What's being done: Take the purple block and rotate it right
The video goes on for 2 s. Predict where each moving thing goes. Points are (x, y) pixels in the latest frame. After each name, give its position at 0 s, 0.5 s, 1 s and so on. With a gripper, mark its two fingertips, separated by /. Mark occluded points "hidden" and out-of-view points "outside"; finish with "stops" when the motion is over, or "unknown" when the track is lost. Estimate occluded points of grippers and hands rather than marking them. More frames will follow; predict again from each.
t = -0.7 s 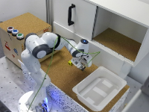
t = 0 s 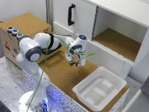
purple block: (77, 65) (79, 68) (81, 71) (83, 72) (83, 72)
gripper: (80, 63)/(79, 61) (81, 67)/(81, 65) (82, 69)/(84, 67) (83, 71)/(86, 69) (84, 70)/(88, 66)

